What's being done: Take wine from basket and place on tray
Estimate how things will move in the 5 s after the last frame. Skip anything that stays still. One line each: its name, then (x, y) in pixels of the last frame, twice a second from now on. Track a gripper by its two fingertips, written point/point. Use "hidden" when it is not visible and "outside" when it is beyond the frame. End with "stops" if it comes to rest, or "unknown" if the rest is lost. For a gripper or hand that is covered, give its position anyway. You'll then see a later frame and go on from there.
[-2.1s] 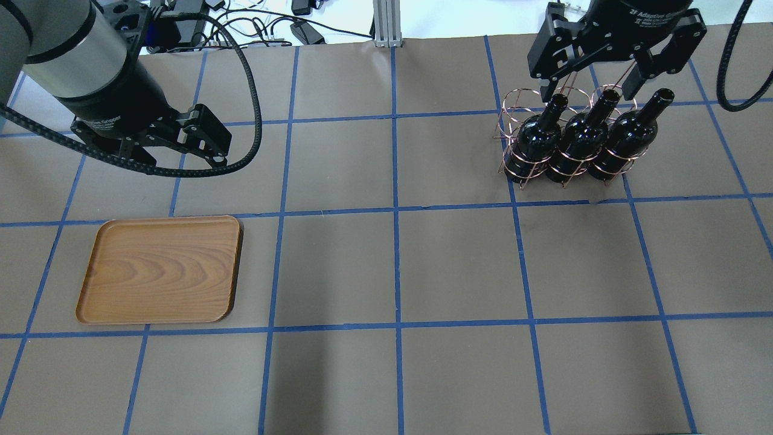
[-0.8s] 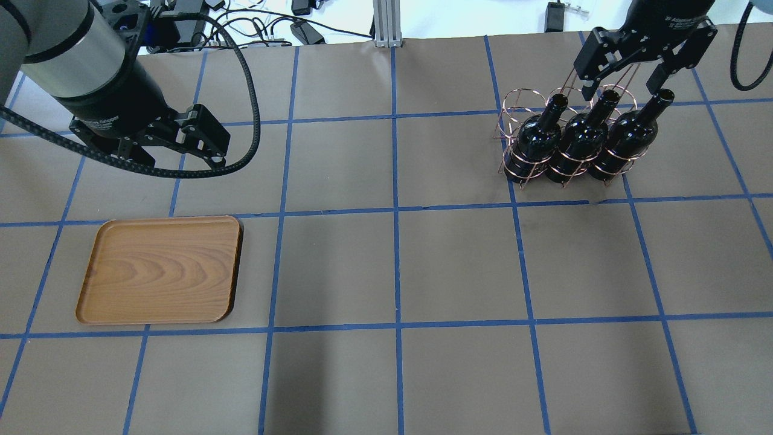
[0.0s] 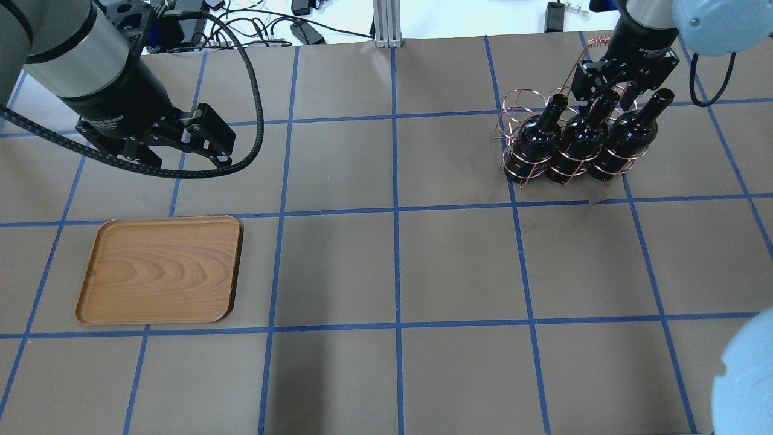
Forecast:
dark wine bottle: (581, 140) (581, 139) (586, 130) (598, 120) (596, 140) (497, 190) (389, 208) (354, 208) (334, 211) stops
robot's left gripper: (164, 168)/(228, 168) (164, 170)/(228, 169) (163, 170)/(227, 169) (165, 170)/(228, 169) (150, 162)/(213, 164) (107, 153)/(170, 156) (65, 154)/(125, 157) (56, 159)/(116, 160) (54, 163)/(114, 163) (51, 164)/(112, 166) (63, 173)/(123, 176)
robot's right gripper: (585, 108)/(626, 103) (594, 106)/(617, 102) (598, 99)/(616, 97) (627, 59)/(649, 56) (623, 93)/(648, 91) (496, 156)/(520, 157) (375, 177)/(395, 181) (333, 176)/(352, 181) (318, 186)/(337, 190) (313, 168)/(355, 178) (399, 99)/(460, 112)

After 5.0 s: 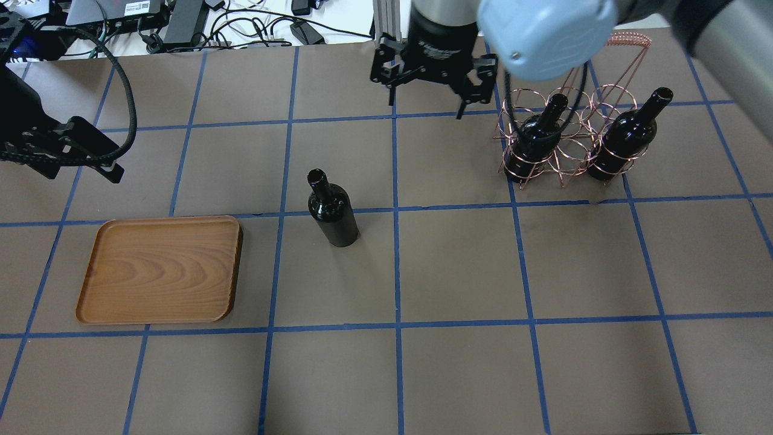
dark wine bottle: (333, 211) (333, 211) (333, 211) (333, 211) (333, 211) (333, 211) (333, 211) (329, 209) (316, 204) (303, 198) (280, 197)
robot's left gripper: (62, 173)/(122, 176) (133, 169)/(196, 169) (224, 172)/(286, 175) (269, 178)/(326, 181) (285, 186)/(337, 189) (297, 187)/(345, 191) (304, 184)/(346, 187) (309, 187)/(343, 190) (318, 188)/(335, 189) (306, 181)/(323, 183) (261, 169)/(279, 171)
robot's right gripper: (395, 100)/(455, 113) (514, 87)/(583, 89) (529, 100)/(601, 99) (529, 96)/(602, 95) (529, 96)/(601, 96) stops

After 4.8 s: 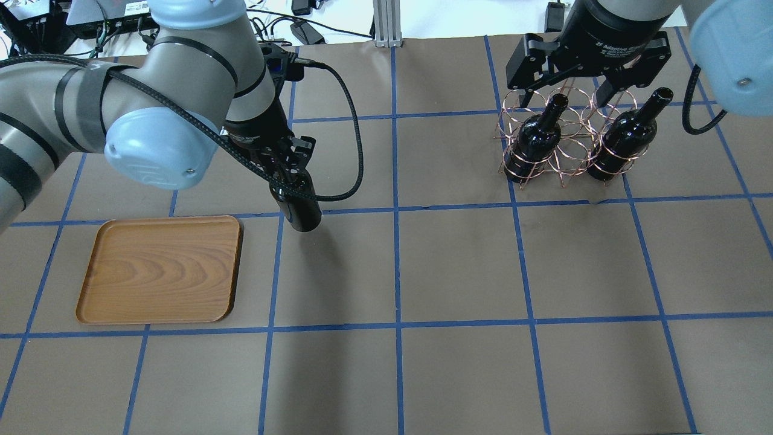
dark wine bottle: (294, 195) (251, 204) (209, 213) (166, 222) (137, 240) (129, 247) stops
robot's left gripper: (275, 172)/(293, 175) (228, 164)/(247, 167) (174, 168)/(192, 173) (128, 195)/(144, 200) (95, 216)/(110, 220) (87, 221)/(102, 225) (88, 221)/(104, 224) (65, 216)/(109, 222) (45, 200)/(105, 199) (131, 177)/(196, 175) (179, 176)/(244, 177)

